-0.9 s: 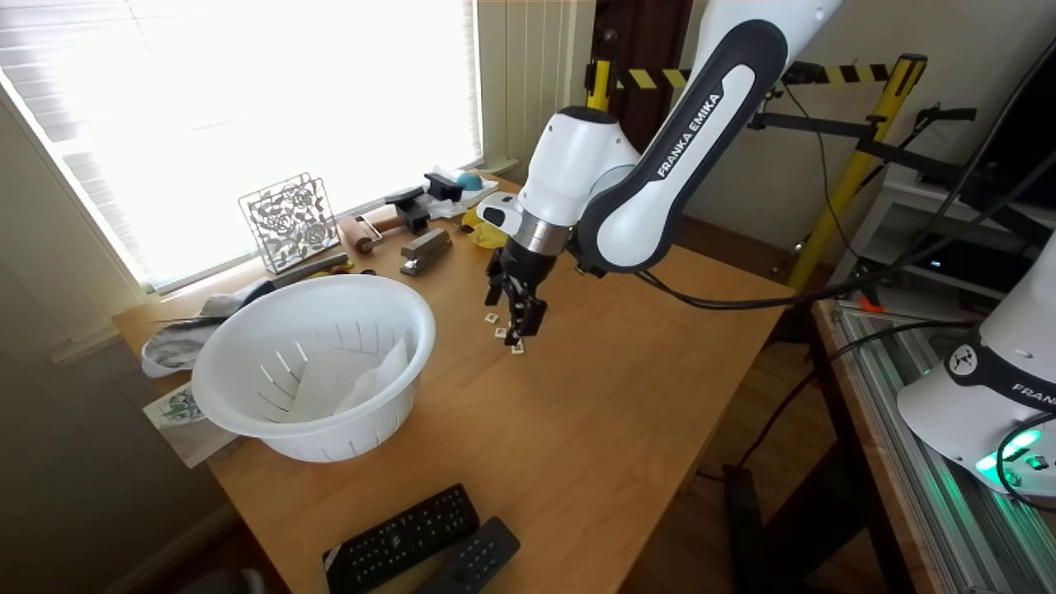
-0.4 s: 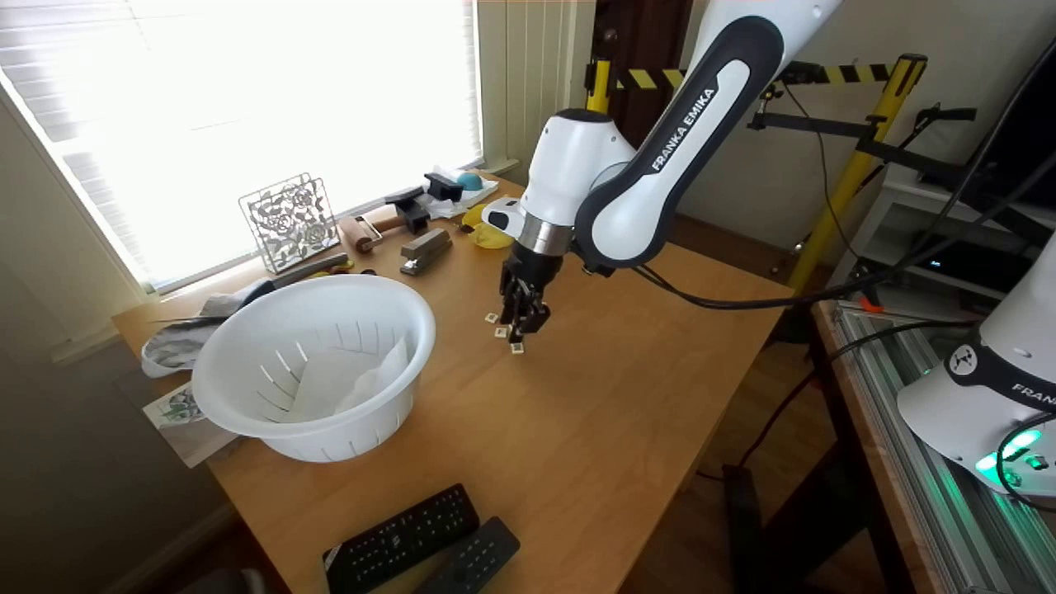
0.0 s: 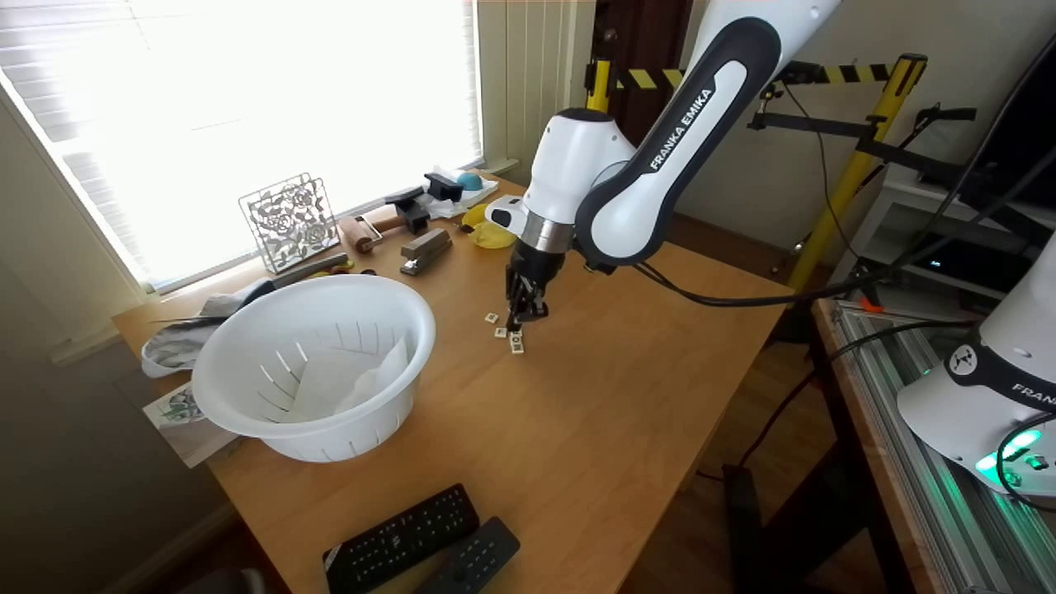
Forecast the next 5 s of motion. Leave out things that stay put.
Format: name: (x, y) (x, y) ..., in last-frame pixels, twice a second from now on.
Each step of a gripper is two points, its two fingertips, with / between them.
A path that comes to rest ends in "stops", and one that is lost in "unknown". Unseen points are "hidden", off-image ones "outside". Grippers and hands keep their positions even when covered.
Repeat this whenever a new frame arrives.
small white letter tile: (500, 332) (500, 332) (500, 332) (500, 332) (500, 331) (499, 329) (506, 313) (513, 298) (513, 295) (513, 295) hidden
gripper: (512, 328)/(513, 331) (513, 324)/(513, 324) (507, 322)/(508, 322) (501, 327)/(501, 327) (499, 332)/(499, 332) (498, 328)/(498, 328) (505, 314)/(505, 314) (513, 298)/(513, 299) (510, 286)/(510, 287) (495, 288)/(496, 292) (487, 294)/(494, 317)

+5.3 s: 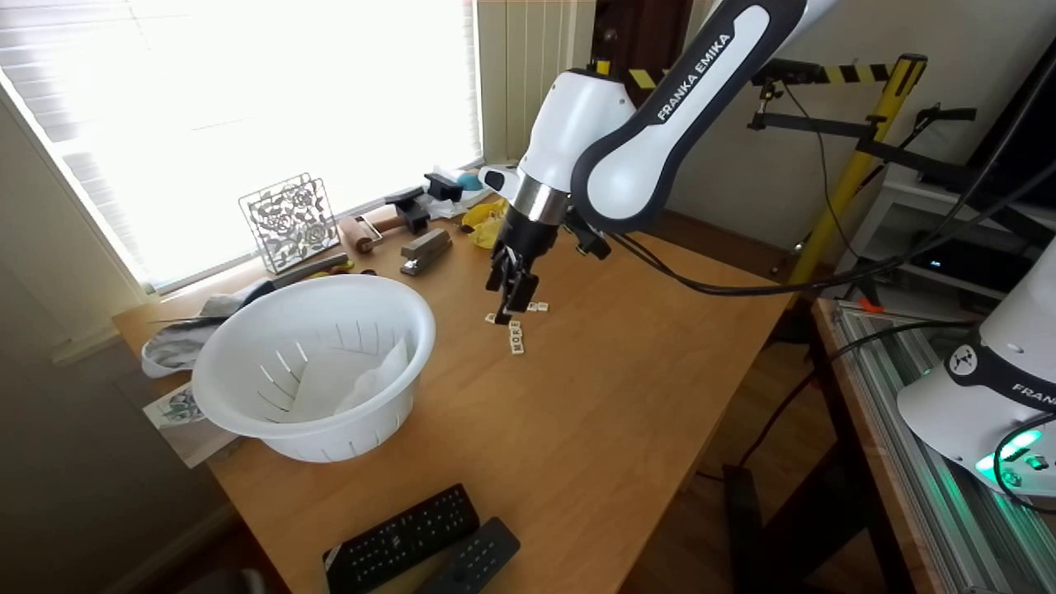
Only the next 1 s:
gripper: (492, 291)/(501, 321) (509, 290)/(518, 320) (523, 285)/(533, 315)

